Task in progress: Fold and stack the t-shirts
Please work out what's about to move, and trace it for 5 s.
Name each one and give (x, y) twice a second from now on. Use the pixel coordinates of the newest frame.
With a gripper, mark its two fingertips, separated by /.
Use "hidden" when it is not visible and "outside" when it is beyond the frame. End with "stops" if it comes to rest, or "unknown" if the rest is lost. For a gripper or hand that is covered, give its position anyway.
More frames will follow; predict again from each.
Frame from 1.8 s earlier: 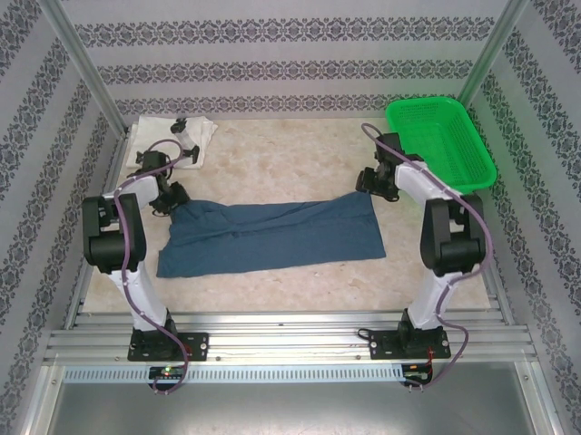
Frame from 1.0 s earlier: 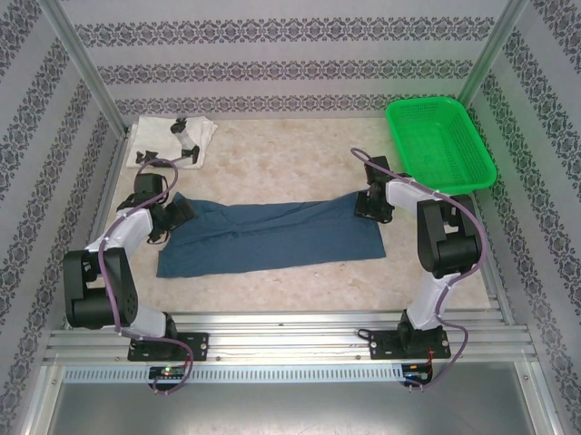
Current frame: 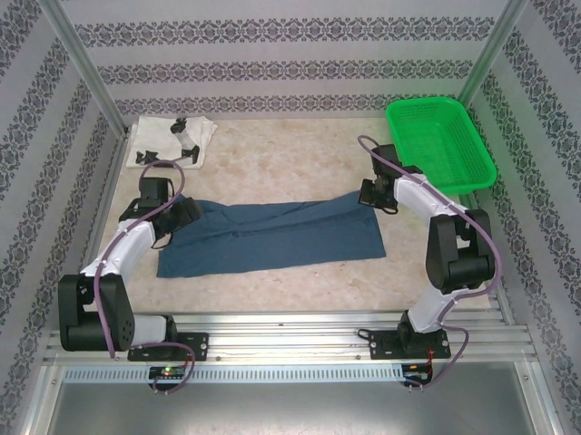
robot's left gripper: (169, 225)/(193, 212) (203, 202)/(226, 200) (213, 212)/(225, 213) (216, 215)/(216, 215) (212, 236)/(212, 236) (195, 232)/(224, 230) (180, 229)/(198, 223) (173, 238)/(193, 229) (173, 232)/(189, 219) (180, 226)/(180, 225) (176, 246)/(177, 245)
robot's right gripper: (371, 201)/(371, 201) (373, 217)/(373, 217) (372, 218)/(372, 218) (372, 219)/(372, 219) (375, 223)/(375, 223) (372, 219)/(387, 224) (354, 213)/(372, 216) (349, 217)/(366, 219) (345, 217)/(362, 218) (341, 217)/(358, 219) (333, 220)/(350, 221)

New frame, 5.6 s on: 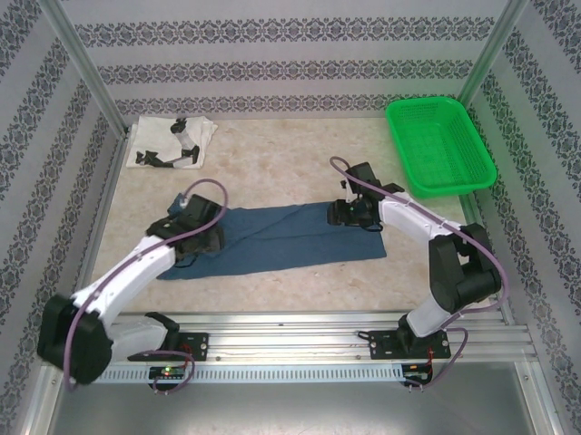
dark blue t-shirt: (271, 237) (271, 237) (271, 237) (271, 238) (271, 239) (270, 239) (268, 238) (262, 237) (261, 237) (262, 233) (261, 231)
robot's left gripper: (196, 240)/(216, 239) (210, 250)/(223, 252) (217, 249)/(218, 249) (227, 251)/(227, 251) (226, 262)/(240, 261) (178, 229)/(206, 215) (172, 246)/(182, 239) (168, 240)/(169, 239) (170, 238)/(170, 238) stops
robot's right gripper: (332, 219)/(349, 220) (335, 219)/(352, 221) (336, 220)/(353, 221) (337, 218)/(354, 220) (338, 219)/(354, 221) (340, 204)/(361, 207) (353, 211)/(369, 214) (371, 213)/(371, 213) (359, 203)/(373, 208) (362, 193)/(362, 193) (362, 188)/(375, 193)

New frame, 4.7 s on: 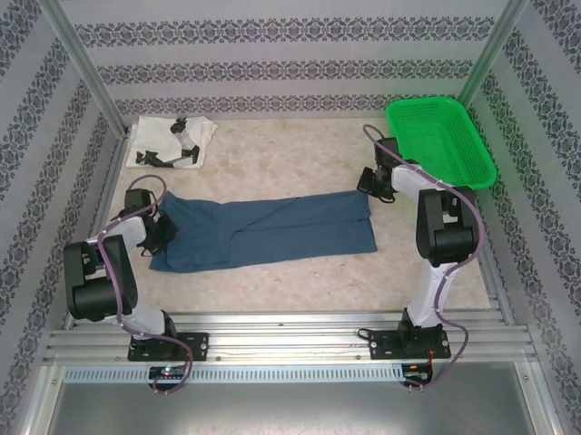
dark blue t-shirt: (262, 231) (260, 230) (260, 230) (260, 230) (260, 230) (260, 229) (258, 224) (262, 220) (267, 217) (256, 217) (257, 217)
robot's left gripper: (169, 237)/(169, 237) (168, 235)/(169, 234) (169, 234)/(169, 234) (169, 233)/(170, 233) (169, 233)/(170, 233) (169, 232)/(170, 232) (169, 222)/(169, 222) (187, 198)/(187, 198) (202, 178)/(202, 178) (138, 195)/(165, 185) (183, 181)/(197, 178)
robot's right gripper: (368, 189)/(368, 189) (367, 195)/(380, 200) (360, 211)/(366, 215) (366, 215)/(366, 215) (371, 221)/(374, 222) (366, 199)/(383, 206) (357, 193)/(372, 198) (358, 218)/(370, 223) (355, 244)/(369, 249) (334, 205)/(351, 205) (326, 216)/(341, 214)

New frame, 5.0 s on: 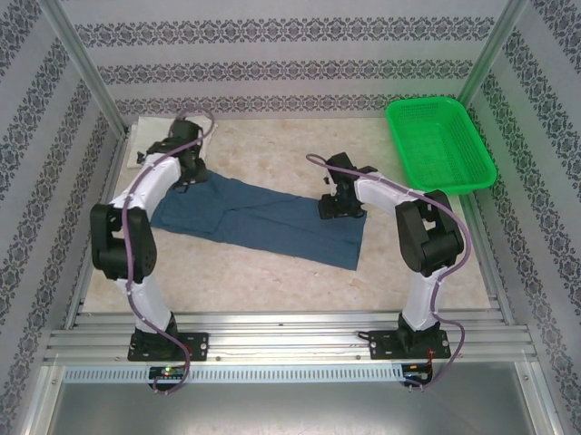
dark blue t-shirt: (257, 217) (256, 220) (263, 217) (271, 214) (278, 211) (280, 210) (280, 210) (274, 214) stops
robot's left gripper: (182, 180)/(197, 177) (202, 191)/(211, 190) (237, 168)/(248, 168) (251, 162)/(277, 161) (217, 153)/(224, 152) (229, 171)/(230, 171) (243, 155)/(257, 152) (233, 148)/(258, 139) (204, 172)/(219, 165) (229, 232)/(243, 227) (229, 249)/(244, 244)
robot's right gripper: (326, 215)/(341, 214) (334, 238)/(349, 237) (323, 261)/(339, 259) (300, 268)/(317, 267) (295, 234)/(312, 232) (290, 252)/(306, 248) (264, 266)/(279, 262) (267, 244)/(285, 242) (275, 164)/(290, 163) (275, 166)/(289, 166) (273, 166)/(287, 169)

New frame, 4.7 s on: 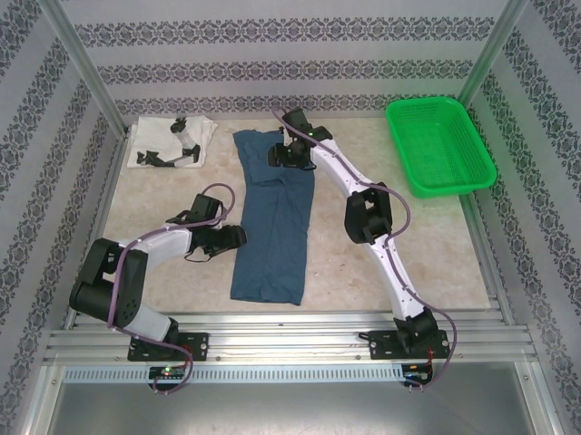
dark blue t-shirt: (273, 216) (275, 214) (282, 198) stops
robot's left gripper: (228, 248)/(244, 242) (231, 251)/(245, 247) (233, 255)/(246, 251) (245, 278)/(264, 273) (240, 290)/(258, 282) (237, 289)/(256, 280) (237, 292)/(255, 283) (237, 287)/(254, 278) (245, 274)/(261, 266) (246, 277)/(258, 271) (257, 274)/(257, 274)
robot's right gripper: (273, 162)/(288, 163) (278, 162)/(292, 167) (286, 142)/(298, 152) (283, 148)/(297, 158) (319, 251)/(334, 258) (310, 276)/(323, 282) (311, 276)/(323, 282) (310, 275)/(323, 281) (305, 274)/(318, 279) (305, 278)/(318, 283) (312, 281)/(317, 283)

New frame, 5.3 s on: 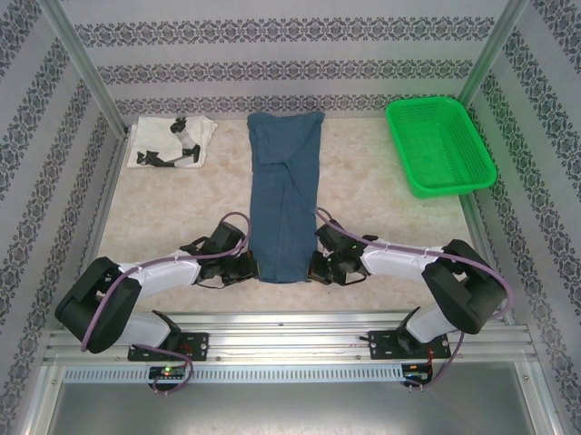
dark blue t-shirt: (284, 197) (283, 198) (283, 193) (283, 188) (283, 182) (283, 179) stops
robot's left gripper: (256, 274)/(257, 273) (251, 274)/(251, 274) (249, 283)/(249, 282) (258, 259)/(258, 259) (250, 221)/(251, 221) (247, 196)/(247, 196) (247, 188)/(248, 188) (248, 182)/(249, 182) (250, 182)/(251, 182) (230, 159)/(250, 144) (222, 216)/(244, 205)
robot's right gripper: (310, 278)/(310, 278) (310, 272)/(310, 272) (319, 283)/(319, 283) (314, 254)/(314, 254) (313, 222)/(313, 222) (315, 197)/(315, 197) (315, 189)/(315, 189) (314, 181)/(314, 181) (313, 182)/(314, 183) (313, 154)/(326, 162) (317, 215)/(334, 220)

